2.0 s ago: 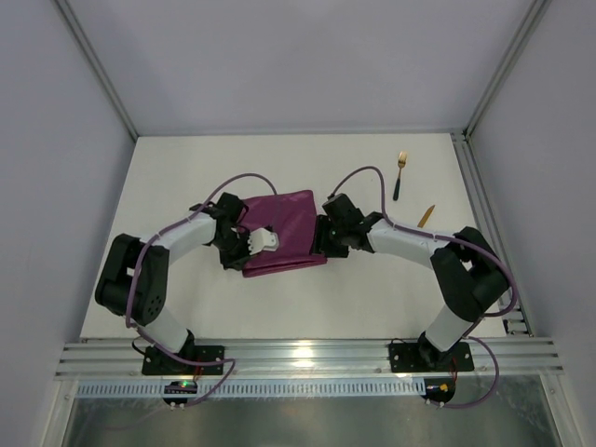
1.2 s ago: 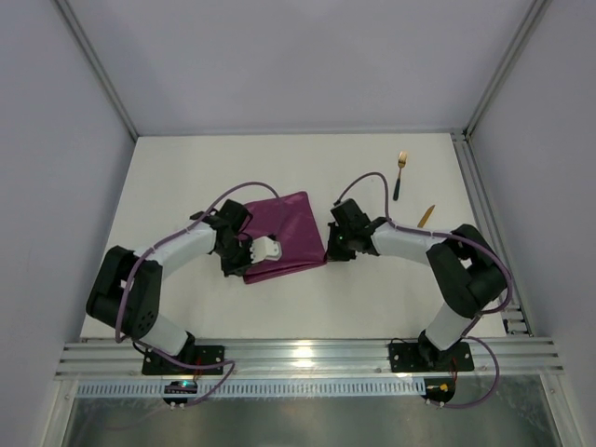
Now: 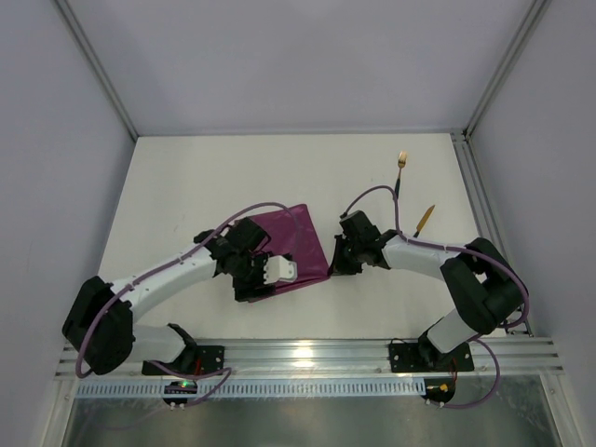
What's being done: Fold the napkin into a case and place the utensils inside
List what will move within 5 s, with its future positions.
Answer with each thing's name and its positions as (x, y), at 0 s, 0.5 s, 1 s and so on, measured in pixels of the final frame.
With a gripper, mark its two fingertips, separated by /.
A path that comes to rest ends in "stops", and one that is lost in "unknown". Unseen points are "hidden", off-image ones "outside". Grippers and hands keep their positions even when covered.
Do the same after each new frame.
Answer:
purple cloth napkin: (278, 252) (278, 252) (278, 253) (277, 255) (277, 260) (277, 263) (276, 264) (275, 265) (274, 271) (272, 282) (272, 275)
robot's left gripper: (256, 281)/(256, 300) (263, 276)/(265, 304) (265, 294)/(265, 297) (264, 296)/(264, 296) (258, 299)/(258, 299) (257, 297)/(257, 297) (256, 298)/(256, 298) (254, 299)/(254, 299) (249, 300)/(249, 300) (244, 307)/(242, 317) (244, 295)/(244, 306)
robot's right gripper: (329, 273)/(329, 273) (329, 274)/(329, 274) (330, 275)/(330, 275) (329, 266)/(337, 267) (322, 277)/(332, 261) (314, 314)/(315, 292) (301, 304)/(303, 282) (299, 293)/(300, 287) (298, 302)/(298, 302) (297, 318)/(297, 318) (292, 303)/(292, 303)

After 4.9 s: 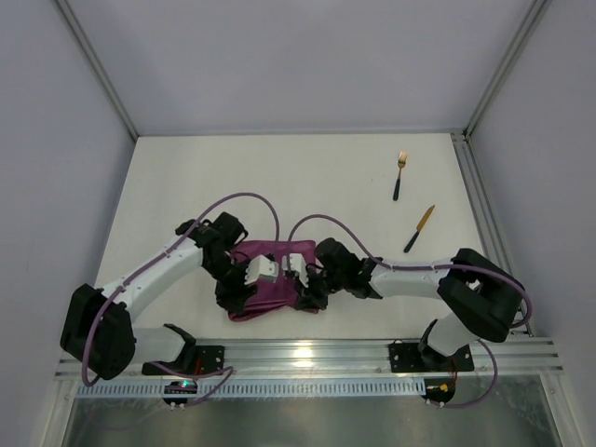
purple cloth napkin: (273, 277) (271, 270) (270, 265) (269, 263) (270, 270) (270, 278) (268, 278) (269, 277) (271, 273) (273, 269) (276, 267)
robot's left gripper: (244, 300)/(243, 312) (243, 279)/(245, 295) (245, 276)/(247, 300) (242, 274)/(244, 299) (240, 286)/(240, 286) (240, 299)/(240, 299) (240, 290)/(240, 290) (241, 288)/(241, 289) (240, 277)/(241, 280) (238, 269)/(238, 269) (240, 267)/(240, 267)
robot's right gripper: (295, 307)/(295, 307) (292, 298)/(292, 298) (288, 294)/(288, 294) (286, 293)/(286, 293) (287, 293)/(287, 293) (290, 307)/(290, 307) (294, 294)/(294, 293) (297, 290)/(297, 290) (300, 286)/(300, 286) (301, 284)/(301, 283) (296, 269)/(303, 263)

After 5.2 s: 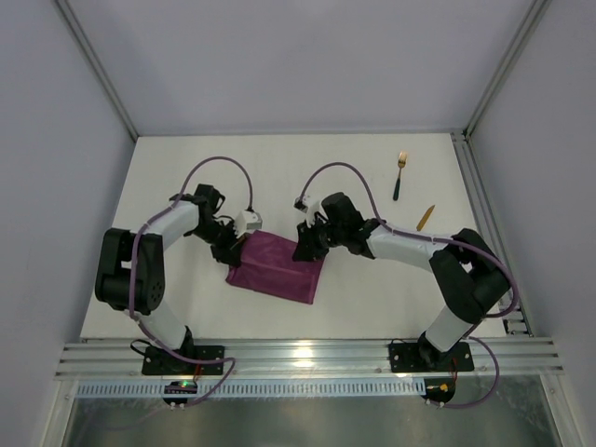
robot's left gripper: (240, 265)/(240, 265) (243, 261)/(243, 261) (244, 260)/(244, 261) (243, 260)/(244, 262) (242, 255)/(245, 260) (234, 249)/(237, 254) (230, 245)/(234, 250) (242, 255)/(243, 257) (246, 259)/(247, 261) stops
robot's right gripper: (293, 258)/(295, 257) (285, 259)/(285, 259) (285, 257)/(285, 257) (282, 250)/(282, 250) (288, 278)/(288, 278) (287, 277)/(287, 277) (287, 276)/(287, 276) (288, 275)/(288, 275) (298, 272)/(298, 272) (317, 272)/(317, 272) (329, 255)/(337, 257)

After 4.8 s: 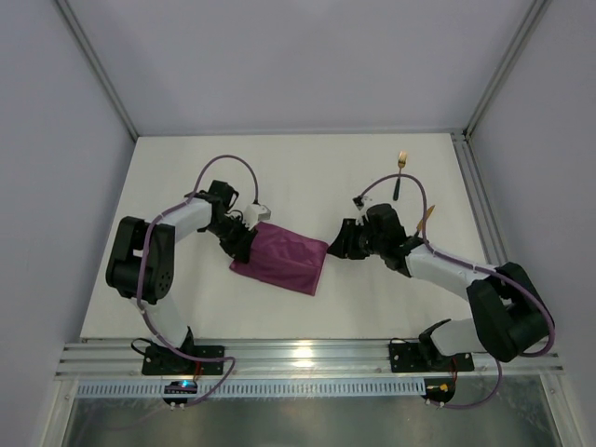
purple cloth napkin: (279, 258) (279, 258) (278, 256) (277, 259) (274, 262) (271, 267) (268, 272) stops
robot's left gripper: (247, 259)/(248, 261) (247, 258)/(249, 261) (247, 258)/(249, 260) (248, 255)/(250, 258) (248, 255)/(250, 257) (249, 255)/(250, 257) (248, 254)/(251, 256) (244, 244)/(248, 248) (249, 269)/(251, 272) (254, 275)/(256, 276) (255, 276)/(257, 277)
robot's right gripper: (328, 251)/(335, 251) (320, 249)/(327, 253) (319, 245)/(322, 247) (313, 251)/(313, 251) (299, 266)/(299, 266) (290, 289)/(290, 289) (284, 292)/(284, 292) (284, 291)/(284, 291) (286, 289)/(286, 289) (290, 287)/(290, 287) (294, 293)/(294, 293)

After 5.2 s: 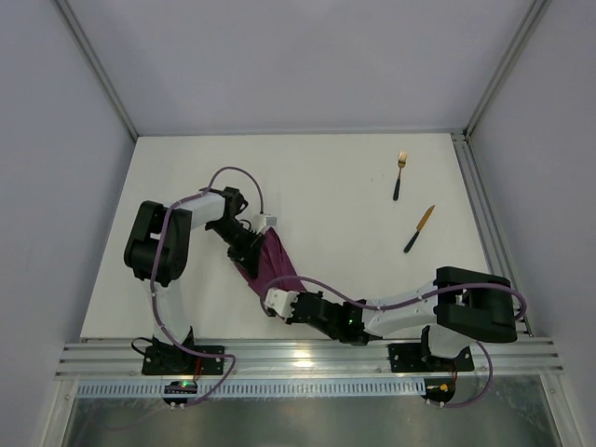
purple cloth napkin: (269, 271) (270, 274) (269, 274) (267, 274) (265, 274) (263, 274) (262, 274) (262, 277) (264, 282) stops
robot's left gripper: (256, 276)/(257, 277) (256, 275)/(258, 276) (251, 258)/(255, 261) (251, 231)/(260, 235) (262, 230)/(271, 234) (267, 232)/(275, 236) (270, 240)/(270, 240) (265, 242)/(265, 242) (262, 243)/(263, 243) stops
robot's right gripper: (293, 294)/(293, 294) (288, 306)/(288, 305) (285, 306)/(285, 306) (283, 306)/(283, 306) (281, 305)/(281, 305) (281, 304)/(281, 304) (280, 303)/(280, 303) (285, 308)/(289, 295) (270, 300)/(276, 284) (257, 265)/(268, 255) (260, 260)/(262, 259)

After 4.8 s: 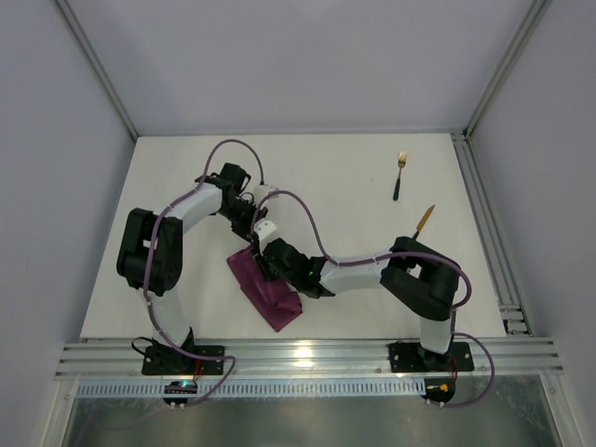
robot's left gripper: (261, 245)/(261, 245) (259, 244)/(261, 245) (243, 232)/(249, 235) (222, 257)/(228, 261) (230, 265)/(230, 265) (231, 264)/(231, 264) (231, 264)/(231, 264) (232, 265)/(232, 265) (221, 259)/(225, 261) (214, 249)/(219, 256) (229, 276)/(228, 292)
robot's right gripper: (258, 263)/(265, 257) (261, 259)/(261, 259) (262, 262)/(262, 262) (261, 261)/(261, 261) (254, 262)/(254, 262) (245, 275)/(245, 275) (245, 284)/(246, 282) (247, 288)/(250, 281) (252, 282)/(252, 282) (257, 279)/(257, 279) (257, 282)/(257, 282)

